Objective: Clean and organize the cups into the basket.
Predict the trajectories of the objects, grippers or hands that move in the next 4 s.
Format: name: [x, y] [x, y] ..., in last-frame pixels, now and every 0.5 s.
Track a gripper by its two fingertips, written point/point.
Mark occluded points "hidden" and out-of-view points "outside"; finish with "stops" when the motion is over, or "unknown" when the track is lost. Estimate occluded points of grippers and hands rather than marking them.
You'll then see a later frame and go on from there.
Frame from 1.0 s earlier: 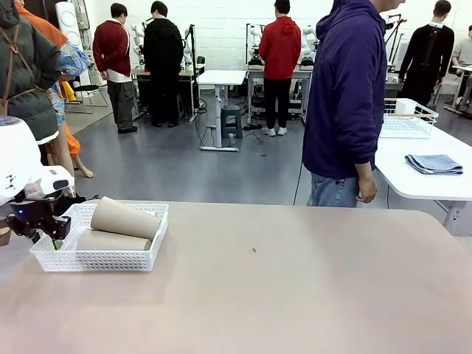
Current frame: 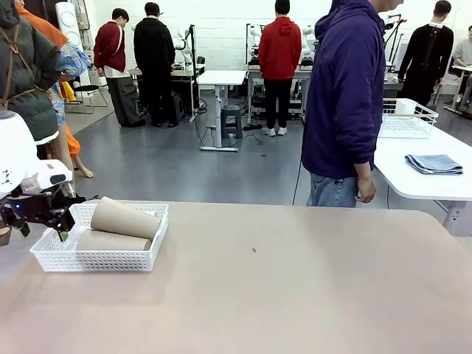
robot's left gripper: [63, 240]/[30, 236] [47, 207]/[8, 204] [33, 180]/outside [35, 183]/outside [27, 191]/outside outside outside outside outside

